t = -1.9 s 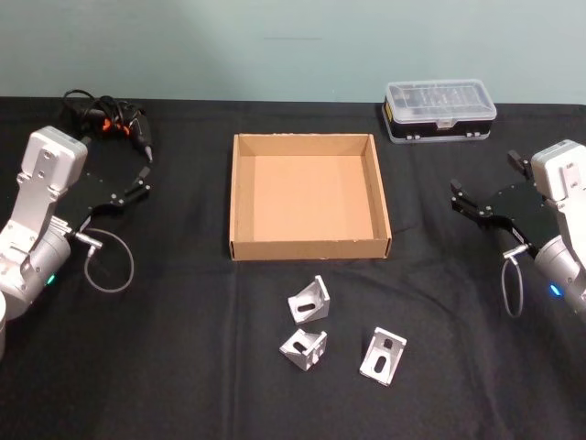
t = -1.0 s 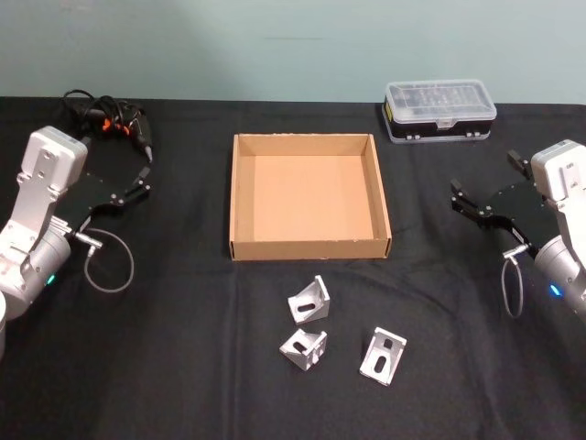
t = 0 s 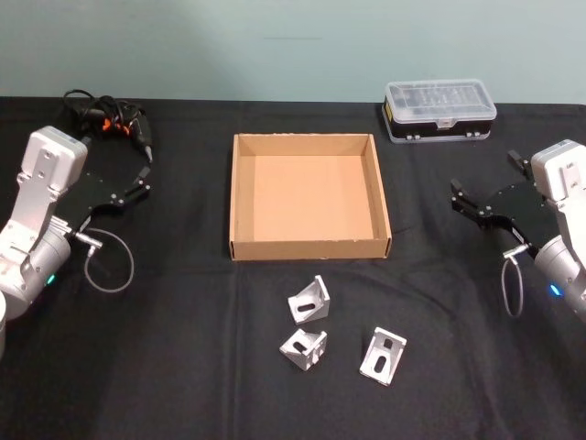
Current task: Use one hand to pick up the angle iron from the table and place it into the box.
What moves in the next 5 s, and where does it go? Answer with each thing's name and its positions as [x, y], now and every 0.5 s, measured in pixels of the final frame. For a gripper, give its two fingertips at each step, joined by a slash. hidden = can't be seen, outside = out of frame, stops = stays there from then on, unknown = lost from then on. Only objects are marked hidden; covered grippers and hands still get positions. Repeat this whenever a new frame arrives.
robot's right gripper: [456, 183]/[510, 155] [460, 162]/[516, 132] [444, 120]/[501, 77] [410, 148]/[461, 99] [376, 264]/[412, 212] [380, 320]/[405, 264] [384, 348]/[405, 290] [388, 362]/[409, 305] [382, 371]/[403, 316] [382, 362]/[396, 322] [388, 340]/[392, 327]

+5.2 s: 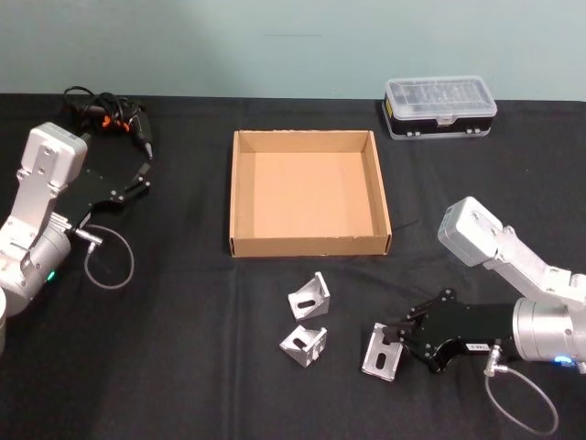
silver slotted angle bracket: [383, 352] [376, 330] [366, 229] [353, 161] [340, 170] [330, 178] [331, 182] stops
robot's right gripper: [389, 335]/[391, 330] [382, 327]/[384, 322] [380, 196]/[382, 191] [360, 141]/[363, 137] [343, 157]/[346, 153] [336, 161]/[338, 158] [329, 170]/[342, 152] [324, 178]/[354, 141] [331, 159]/[368, 117] [348, 152]/[388, 105] [341, 212]/[377, 160]

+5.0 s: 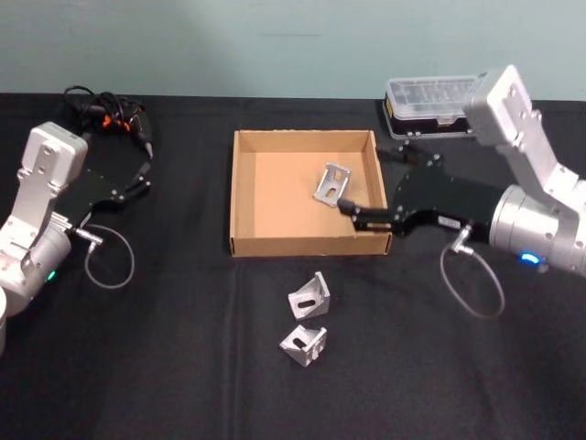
silver slotted angle bracket: [310, 300] [310, 300] [310, 300] [310, 300] [310, 300] [310, 300] [310, 300] [309, 297] [311, 303] [309, 257] [308, 211]
robot's right gripper: [341, 212]/[377, 160] [329, 268]/[360, 217] [322, 300]/[351, 250] [319, 308]/[348, 260] [311, 310]/[340, 263] [307, 317]/[336, 271] [305, 314]/[333, 272] [314, 296]/[330, 273] [316, 289]/[319, 285] [314, 285]/[317, 281] [315, 196]/[319, 191]

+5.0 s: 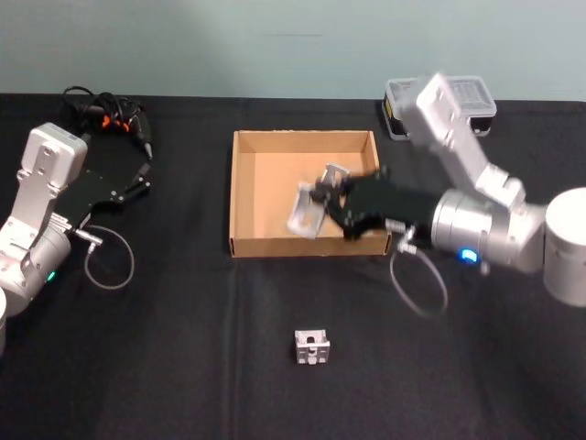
silver slotted angle bracket: [308, 211] [303, 193] [298, 176] [294, 166] [292, 182] stops
robot's right gripper: [315, 196]/[319, 191] [315, 130]/[319, 126] [299, 147]/[302, 143] [298, 150]/[302, 146] [286, 163]/[305, 140] [282, 170]/[315, 131] [287, 159]/[323, 120] [322, 106]/[363, 63] [353, 128]/[391, 78] [335, 228]/[354, 171] [327, 300]/[330, 236]

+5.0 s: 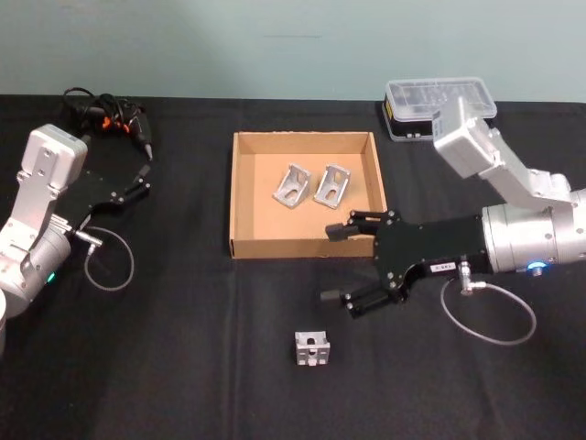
silver slotted angle bracket: [312, 348] [312, 348] [312, 348] [312, 348] [312, 348] [312, 348] [312, 348] [307, 303] [302, 257] [300, 218] [305, 205]
robot's right gripper: [327, 300]/[330, 236] [322, 335]/[320, 269] [318, 368]/[314, 301] [326, 389]/[321, 321] [319, 389]/[316, 322] [315, 389]/[313, 326] [311, 383]/[310, 348] [308, 367]/[308, 360] [304, 341]/[304, 335] [295, 200]/[297, 195] [307, 150]/[310, 146]

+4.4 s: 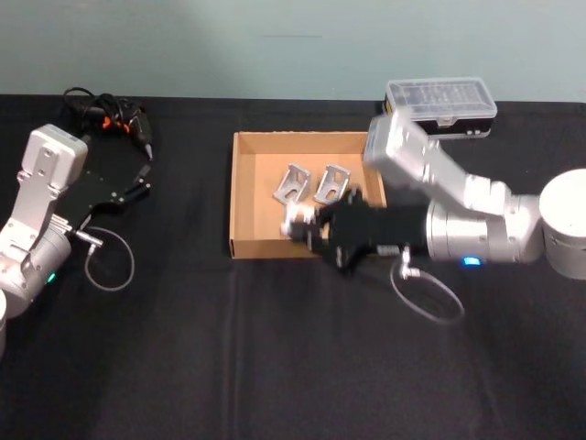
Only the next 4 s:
silver slotted angle bracket: [299, 220] [304, 208] [309, 196] [315, 196] [321, 206] stops
robot's right gripper: [293, 233]/[295, 228] [306, 146]/[309, 142] [303, 181]/[305, 177] [309, 207]/[312, 203] [309, 210]/[318, 196] [302, 211]/[324, 176] [326, 157]/[366, 115] [400, 161]/[450, 129] [404, 163]/[455, 132]

